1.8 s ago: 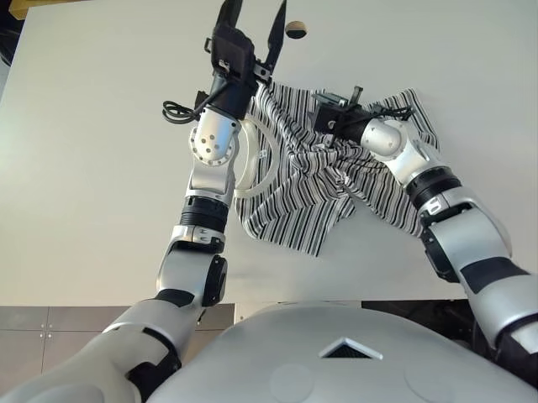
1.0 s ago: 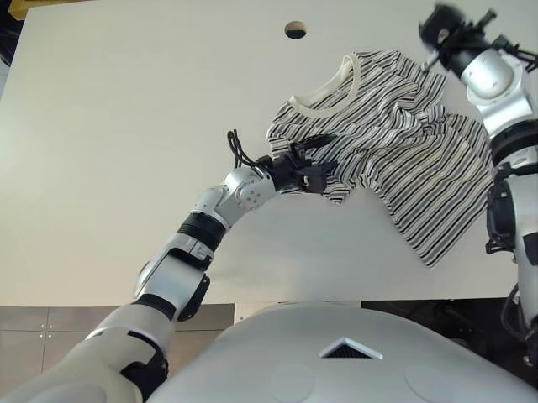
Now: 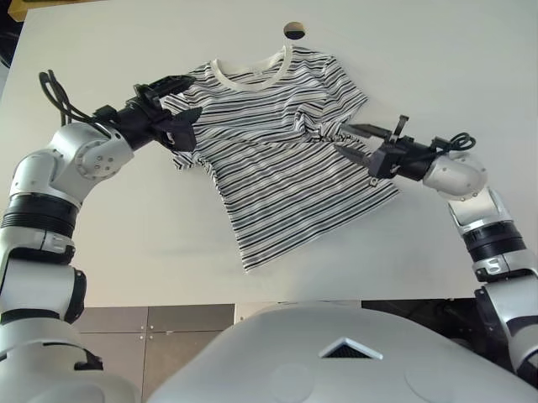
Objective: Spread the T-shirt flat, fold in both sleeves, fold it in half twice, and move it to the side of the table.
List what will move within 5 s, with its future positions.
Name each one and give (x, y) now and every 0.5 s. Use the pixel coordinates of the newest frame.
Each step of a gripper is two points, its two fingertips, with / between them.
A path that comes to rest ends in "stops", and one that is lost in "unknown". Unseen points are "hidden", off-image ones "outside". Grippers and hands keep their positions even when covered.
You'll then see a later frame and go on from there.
striped T-shirt: (281, 148) (288, 163) (296, 178) (303, 193) (303, 193) (306, 194) (309, 196) stops
left gripper: (197, 78)/(203, 108) (193, 101)/(198, 122) (190, 124)/(194, 136) (187, 147)/(189, 150) (198, 145)/(200, 148) (218, 138)/(221, 141) (241, 129)/(245, 133) (253, 130)/(262, 135) (258, 130)/(270, 135) (260, 129)/(272, 133) (262, 128)/(274, 132)
right gripper: (340, 126)/(333, 145) (345, 136)/(340, 157) (351, 147)/(347, 169) (357, 157)/(355, 181) (354, 158)/(352, 181) (377, 124)/(370, 143) (407, 81)/(394, 95) (400, 104)/(395, 110) (400, 116)/(397, 119) (403, 121)/(400, 124) (406, 125)/(403, 128)

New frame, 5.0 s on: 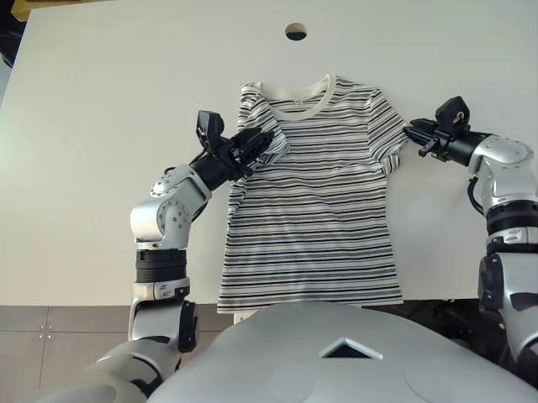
striped T-shirt: (311, 196) (309, 197) (307, 198) (306, 199) (305, 200) (304, 201) (303, 201) (303, 201) (303, 201) (303, 198) (303, 188)
left gripper: (262, 128)/(274, 132) (263, 127)/(275, 131) (263, 126)/(275, 130) (255, 121)/(269, 128) (236, 112)/(252, 123) (217, 137)/(231, 160) (228, 217)/(225, 246) (242, 269)/(228, 294) (247, 286)/(238, 302) (251, 281)/(245, 293) (251, 244)/(250, 257)
right gripper: (406, 125)/(403, 128) (380, 117)/(377, 121) (355, 110)/(352, 113) (342, 104)/(340, 109) (350, 102)/(347, 110) (374, 133)/(372, 142) (384, 216)/(386, 227) (375, 265)/(381, 281) (370, 261)/(380, 283) (369, 250)/(379, 274) (372, 232)/(377, 251)

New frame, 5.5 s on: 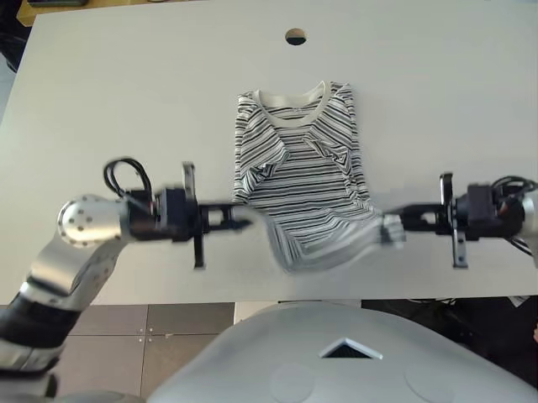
striped T-shirt: (303, 178) (296, 139) (296, 134) (299, 135) (301, 137) (311, 162) (306, 165) (304, 165) (303, 166) (303, 166) (305, 182)
left gripper: (252, 207)/(254, 222) (223, 97)/(227, 101) (226, 83)/(230, 86) (255, 123)/(255, 127) (283, 162)/(281, 168) (272, 146)/(269, 150) (240, 131)/(243, 150) (248, 161)/(248, 187) (265, 195)/(260, 223) (270, 207)/(262, 223) (273, 223)/(265, 233)
right gripper: (375, 214)/(376, 228) (368, 82)/(364, 90) (371, 80)/(367, 84) (355, 102)/(354, 110) (339, 125)/(341, 136) (315, 165)/(317, 179) (368, 152)/(364, 171) (362, 169)/(362, 190) (340, 193)/(346, 211) (332, 199)/(341, 207) (334, 214)/(344, 221)

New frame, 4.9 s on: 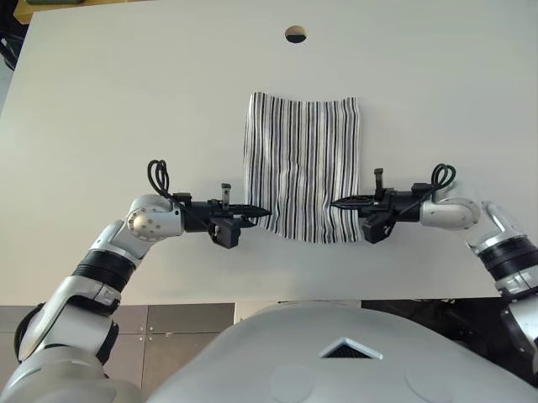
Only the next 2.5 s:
striped T-shirt: (302, 169) (317, 233) (312, 219) (307, 205) (324, 176) (375, 123)
left gripper: (272, 213)/(263, 222) (279, 262)/(272, 276) (257, 217)/(257, 230) (235, 172)/(242, 185) (220, 120)/(233, 132) (217, 60)/(235, 68)
right gripper: (330, 204)/(339, 211) (354, 253)/(366, 263) (360, 197)/(362, 209) (366, 142)/(359, 155) (372, 110)/(362, 122) (380, 113)/(374, 121)

